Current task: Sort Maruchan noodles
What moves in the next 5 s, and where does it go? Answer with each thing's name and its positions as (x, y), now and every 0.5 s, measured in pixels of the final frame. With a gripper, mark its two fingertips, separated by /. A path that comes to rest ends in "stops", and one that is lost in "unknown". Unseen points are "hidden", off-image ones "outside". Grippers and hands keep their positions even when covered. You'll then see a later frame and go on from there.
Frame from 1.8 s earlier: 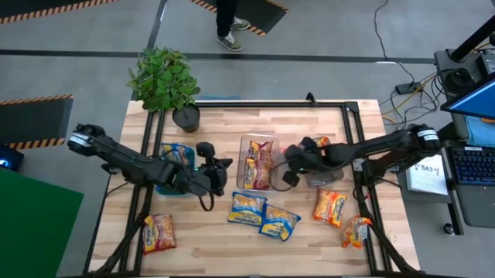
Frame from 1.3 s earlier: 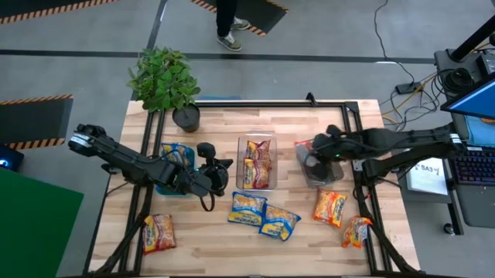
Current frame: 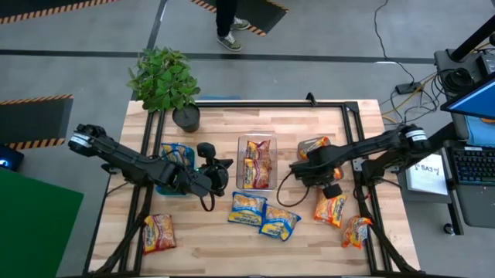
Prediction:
robot's left gripper: (232, 159)/(232, 159) (232, 159)/(232, 159) (232, 159)/(232, 159) (232, 160)/(232, 160) (230, 183)/(230, 183) (228, 213)/(228, 213) (239, 223)/(239, 223) (250, 233)/(250, 233) (258, 232)/(258, 233) stops
robot's right gripper: (322, 178)/(322, 177) (322, 178)/(322, 177) (321, 181)/(319, 173) (302, 180)/(305, 172) (293, 212)/(297, 206) (301, 221)/(306, 216) (296, 229)/(299, 225) (300, 235)/(305, 230) (292, 228)/(296, 223) (282, 227)/(284, 224) (288, 237)/(294, 230)

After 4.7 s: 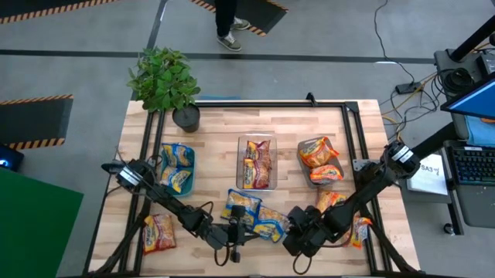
blue noodle packet: (271, 224) (272, 223) (271, 223) (267, 224) (264, 224) (264, 224) (265, 228) (252, 227) (227, 197) (192, 166) (177, 171)
robot's left gripper: (259, 235)/(259, 235) (260, 232)/(260, 232) (258, 229)/(258, 229) (258, 229)/(258, 229) (258, 229)/(258, 229) (258, 229)/(258, 230) (251, 235)/(250, 235) (226, 238)/(226, 238) (208, 203)/(208, 203) (188, 172)/(188, 172) (178, 155)/(179, 155)
robot's right gripper: (287, 234)/(289, 231) (287, 233)/(294, 224) (282, 227)/(292, 217) (273, 236)/(280, 225) (266, 227)/(271, 220) (269, 223)/(269, 223) (271, 228)/(271, 227) (258, 230)/(258, 229) (231, 196)/(231, 196) (199, 167)/(199, 167) (179, 160)/(180, 160)

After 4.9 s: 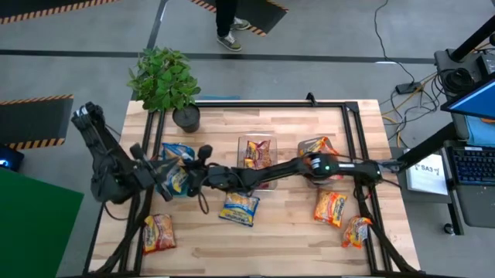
robot's left gripper: (180, 157)/(180, 157) (178, 154)/(178, 154) (178, 155)/(178, 155) (178, 155)/(178, 155) (178, 155)/(178, 155) (178, 155)/(178, 155) (178, 155)/(178, 155) (182, 161)/(182, 161) (188, 171)/(188, 171) stops
robot's right gripper: (181, 161)/(181, 160) (180, 164)/(180, 164) (181, 169)/(182, 163) (181, 178)/(180, 175) (178, 175)/(179, 169) (179, 181)/(179, 176) (190, 182)/(190, 170) (253, 185)/(258, 175) (289, 208)/(297, 200) (326, 218)/(333, 210) (326, 222)/(332, 213)

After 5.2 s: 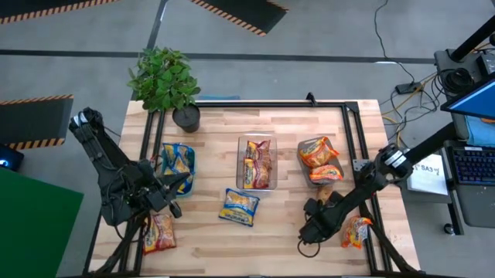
orange noodle packet: (329, 204) (329, 204) (313, 210) (291, 190) (307, 166) (316, 154) (317, 156) (320, 155) (321, 154) (319, 152) (318, 151)
robot's right gripper: (324, 221)/(330, 213) (324, 218)/(324, 217) (307, 217)/(307, 217) (292, 194)/(292, 194) (303, 159)/(303, 159) (314, 149)/(314, 149) (306, 155)/(306, 155) (312, 148)/(312, 147) (316, 147)/(316, 147) (308, 148)/(309, 147) (306, 146)/(312, 142)

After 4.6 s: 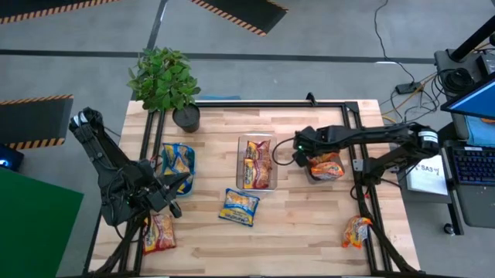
robot's left gripper: (189, 173)/(189, 173) (189, 173)/(189, 173) (189, 173)/(189, 173) (189, 173)/(189, 173) (189, 173)/(189, 173) (208, 204)/(208, 204) (222, 225)/(222, 225) (231, 224)/(231, 224) (236, 214)/(236, 214) (238, 213)/(238, 213) (248, 229)/(248, 229)
robot's right gripper: (307, 148)/(309, 147) (306, 145)/(313, 140) (293, 141)/(300, 136) (276, 180)/(281, 175) (276, 218)/(278, 210) (273, 222)/(273, 213) (270, 234)/(270, 224) (272, 241)/(272, 232) (270, 239)/(270, 229) (269, 238)/(270, 228) (268, 230)/(272, 223)

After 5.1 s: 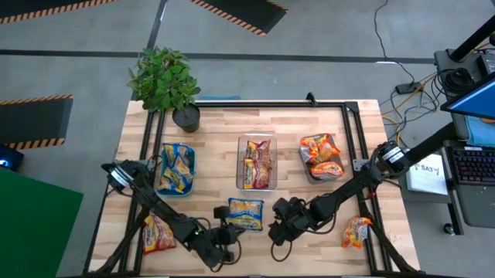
blue noodle packet: (245, 214) (245, 214) (245, 214) (244, 214) (243, 214) (239, 215) (236, 216) (230, 218) (222, 213) (209, 183) (201, 162)
robot's left gripper: (246, 229)/(246, 229) (233, 217)/(233, 217) (232, 214)/(232, 214) (231, 213)/(231, 213) (232, 213)/(232, 213) (233, 214)/(233, 214) (233, 215)/(233, 215) (225, 227)/(225, 227) (206, 217)/(206, 217) (186, 183)/(186, 183) (185, 180)/(185, 180)
robot's right gripper: (269, 227)/(274, 220) (262, 219)/(269, 211) (259, 218)/(267, 209) (251, 219)/(259, 210) (244, 222)/(251, 212) (237, 223)/(242, 214) (240, 217)/(240, 217) (238, 220)/(238, 219) (226, 216)/(227, 216) (217, 182)/(217, 182) (204, 163)/(204, 163)

